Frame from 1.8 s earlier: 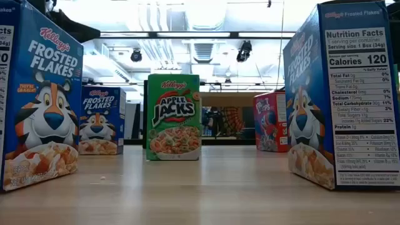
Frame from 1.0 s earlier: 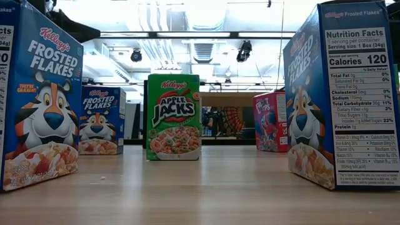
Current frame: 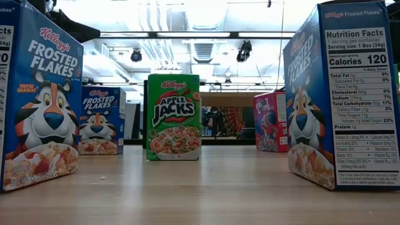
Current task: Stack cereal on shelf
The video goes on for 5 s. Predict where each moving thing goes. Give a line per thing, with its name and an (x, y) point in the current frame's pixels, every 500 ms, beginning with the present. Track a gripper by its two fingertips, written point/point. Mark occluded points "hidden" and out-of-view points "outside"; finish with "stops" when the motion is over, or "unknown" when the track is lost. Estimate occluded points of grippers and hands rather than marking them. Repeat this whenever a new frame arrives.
robot's left gripper: (100, 35)/(100, 35) (100, 35)/(100, 35) (98, 16)/(98, 16) outside outside outside outside (182, 39)/(182, 39) (127, 61)/(127, 61) (91, 66)/(91, 66) (75, 81)/(68, 82)
robot's right gripper: (311, 76)/(311, 77) (311, 76)/(311, 76) (309, 62)/(308, 62) (308, 42)/(308, 43) (303, 30)/(303, 31) (305, 20)/(305, 21) (305, 20)/(305, 21) (305, 20)/(305, 20) stops

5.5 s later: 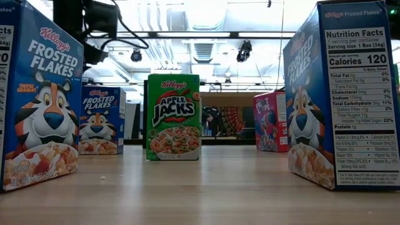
red Froot Loops box: hidden hidden hidden hidden hidden (106, 64) (142, 44) (177, 62) (182, 67) (185, 72) (185, 73)
robot's left gripper: (72, 93)/(60, 96) (74, 101)/(62, 102) (72, 105)/(61, 105) (71, 105)/(63, 105) (79, 88)/(73, 88) (103, 48)/(100, 46) (150, 15)/(150, 10) (180, 48)/(180, 47) (186, 55)/(185, 54) (185, 48)/(184, 48) (177, 23)/(176, 18)

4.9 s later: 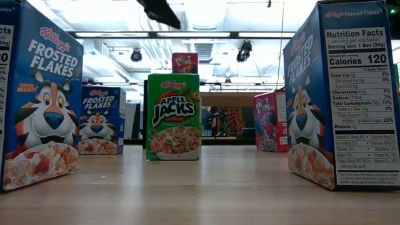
robot's left gripper: (179, 27)/(178, 23) (174, 24)/(172, 16) (176, 34)/(173, 21) (176, 34)/(173, 21) (177, 36)/(177, 25) (181, 18)/(184, 14) (185, 42)/(188, 40) (183, 55)/(184, 51) (184, 66)/(184, 63) stops
robot's right gripper: (306, 17)/(306, 17) (306, 16)/(306, 17) (311, 4)/(311, 4) outside/(314, 0) (312, 0)/(312, 1) (299, 16)/(298, 17) (289, 16)/(289, 16) (283, 11)/(283, 12) stops

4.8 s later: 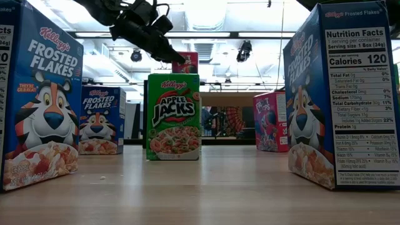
red Froot Loops box: (185, 72) (185, 72) (184, 71) (178, 73) (177, 77) (179, 80) stops
robot's left gripper: (185, 63)/(183, 61) (185, 63)/(183, 61) (183, 63)/(182, 62) (175, 65)/(175, 65) (177, 66)/(176, 65) (180, 74)/(178, 73) (179, 75)/(178, 74) (177, 69)/(175, 68) (172, 52)/(171, 48) (178, 30)/(174, 24) (155, 21)/(151, 13)
robot's right gripper: (283, 10)/(283, 10) (283, 10)/(283, 10) (283, 10)/(283, 10) (284, 9)/(284, 9) (284, 8)/(284, 9) (284, 8)/(284, 9) (284, 8)/(284, 9) (284, 8)/(284, 9) (284, 8)/(284, 8) (281, 11)/(281, 11) (267, 24)/(267, 25)

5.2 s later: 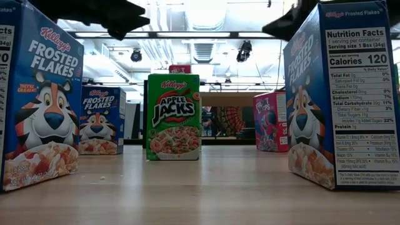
red Froot Loops box: (272, 121) (272, 121) (272, 121) (272, 121) (272, 121) (271, 121) (257, 97) (237, 65) (236, 66) (237, 68) (240, 71)
robot's left gripper: (148, 21)/(144, 12) (142, 22)/(137, 11) (143, 26)/(138, 16) stops
robot's right gripper: (261, 31)/(261, 32) (262, 52)/(262, 52) (266, 77)/(271, 80) (259, 90)/(273, 95) (260, 100)/(273, 103) (262, 101)/(271, 103) (251, 79)/(259, 84) (231, 34)/(236, 39) (231, 50)/(235, 52) (229, 50)/(234, 52) (226, 35)/(232, 39)

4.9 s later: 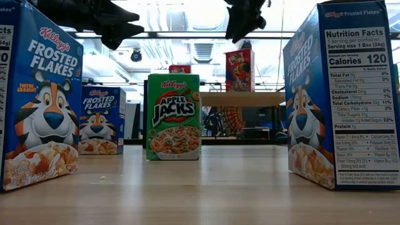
red Froot Loops box: (240, 71) (239, 71) (235, 71) (230, 72) (226, 72) stops
robot's left gripper: (143, 29)/(138, 19) (143, 29)/(138, 19) (143, 30)/(138, 20) (143, 30)/(138, 20) (146, 31)/(142, 21) (154, 32)/(151, 21) (159, 14)/(156, 3) (168, 12)/(165, 0) (171, 11)/(169, 1) (177, 2)/outside (201, 12)/(202, 6)
robot's right gripper: (226, 39)/(232, 43) (231, 25)/(234, 29) (266, 53)/(266, 53) (249, 67)/(249, 67) (239, 80)/(239, 80) (244, 72)/(244, 72) (252, 53)/(252, 53) (266, 38)/(266, 38) (281, 13)/(281, 13) outside outside

